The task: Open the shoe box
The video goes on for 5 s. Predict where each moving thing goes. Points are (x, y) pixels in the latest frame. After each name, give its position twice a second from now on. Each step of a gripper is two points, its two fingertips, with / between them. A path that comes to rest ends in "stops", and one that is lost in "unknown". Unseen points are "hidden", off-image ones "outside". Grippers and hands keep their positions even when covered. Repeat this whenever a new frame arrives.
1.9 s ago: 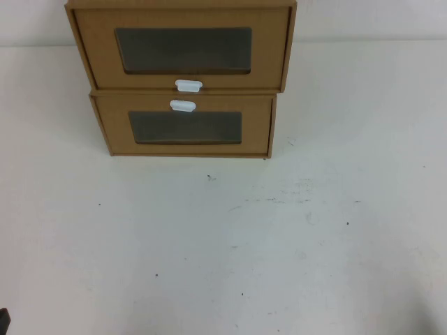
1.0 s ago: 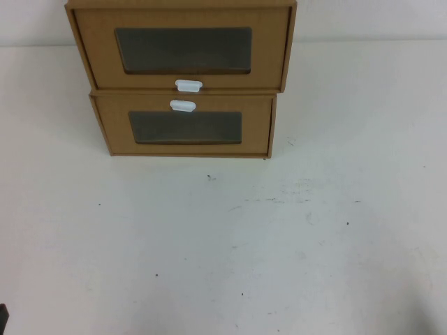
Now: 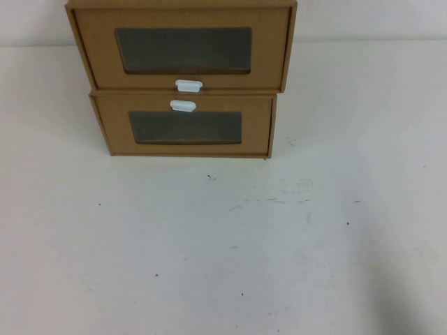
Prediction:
brown cardboard shoe box drawer with window and white handle: (184, 50) (184, 50) (184, 50) (184, 50) (185, 56) (186, 61) stops
left gripper: outside outside outside (29, 194)/(22, 180) (52, 196)/(47, 182) (82, 143)/(78, 129) (119, 57)/(116, 47) (154, 5)/(152, 0) (163, 10)/(161, 3) stops
right gripper: outside outside outside outside (253, 121)/(250, 130) (217, 136)/(215, 144) (190, 136)/(189, 147) (182, 130)/(180, 144) (193, 98)/(191, 116) (196, 96)/(194, 114) (191, 92)/(190, 108)

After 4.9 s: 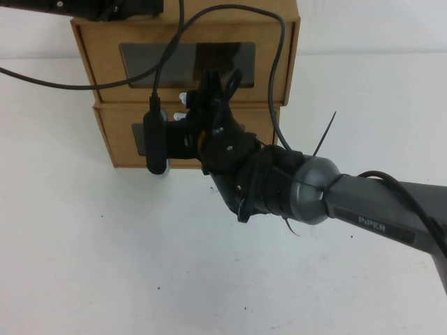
brown cardboard shoe box drawer with window and white handle: (187, 63) (187, 62) (187, 62) (187, 61) (183, 64) (177, 69) (169, 93) (168, 97) stops
left gripper: (163, 10)/(161, 3) (163, 10)/(162, 3) (164, 10)/(163, 3) (164, 9)/(163, 2) (161, 5)/(159, 1) (157, 1)/(154, 0) (158, 1)/(154, 0) (158, 1)/(154, 0) outside outside outside
right gripper: (191, 93)/(190, 110) (190, 89)/(189, 104) (189, 87)/(188, 99) (185, 91)/(185, 98) (178, 102)/(178, 108) (171, 114)/(170, 121) (166, 165)/(166, 171) (166, 171)/(166, 177) (180, 181)/(179, 191) (195, 191)/(192, 205) (237, 174)/(233, 193)

